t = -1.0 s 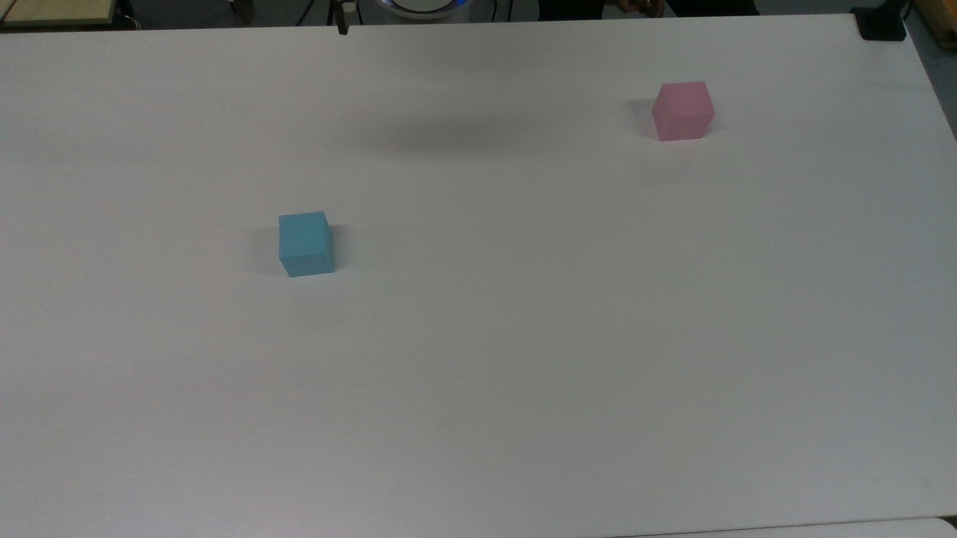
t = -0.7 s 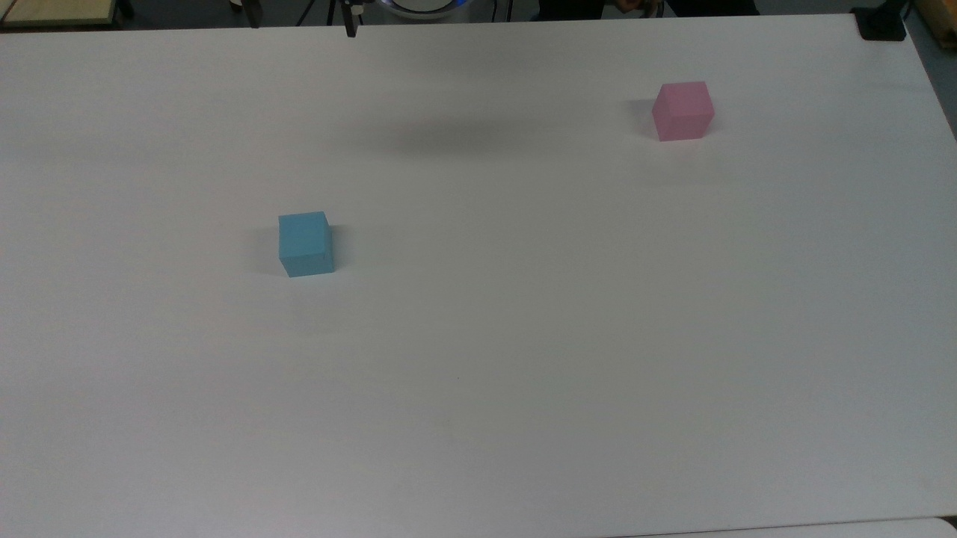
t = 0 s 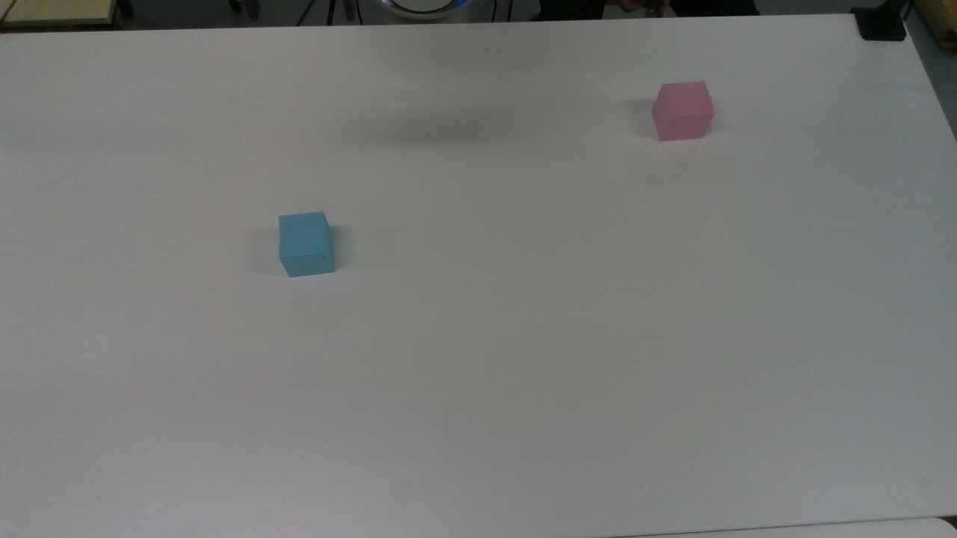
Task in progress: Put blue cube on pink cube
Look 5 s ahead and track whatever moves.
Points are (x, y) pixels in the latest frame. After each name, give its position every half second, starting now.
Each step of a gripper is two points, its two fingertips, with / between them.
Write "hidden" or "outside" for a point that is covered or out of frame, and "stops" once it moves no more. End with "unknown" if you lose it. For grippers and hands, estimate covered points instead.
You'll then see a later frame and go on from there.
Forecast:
gripper: (263, 23)/(347, 25) (263, 21)/(348, 21) (260, 21)/(344, 19) (271, 16)/(355, 12) (281, 20)/(363, 14) (284, 22)/(365, 16) (256, 56)/(338, 54) (225, 146)/(303, 145) (240, 201)/(312, 201) (258, 213)/(325, 211) (270, 236)/(334, 233)

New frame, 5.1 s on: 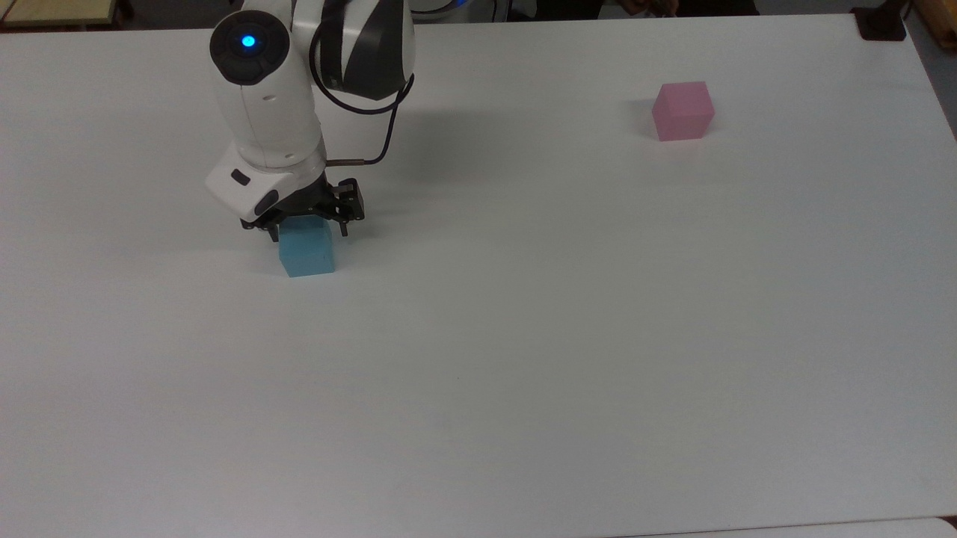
blue cube: (307, 244) (307, 247) (348, 156) (462, 43) (598, 2) (660, 33) (677, 67) (689, 81) (696, 82) stops
gripper: (280, 240)/(342, 236) (289, 242)/(329, 242) (299, 155)/(343, 156) (434, 37)/(479, 39) outside (644, 41)/(681, 40) (663, 75)/(699, 72) (673, 94)/(708, 92) (684, 89)/(723, 86) (671, 82)/(732, 79) (529, 34)/(606, 49)

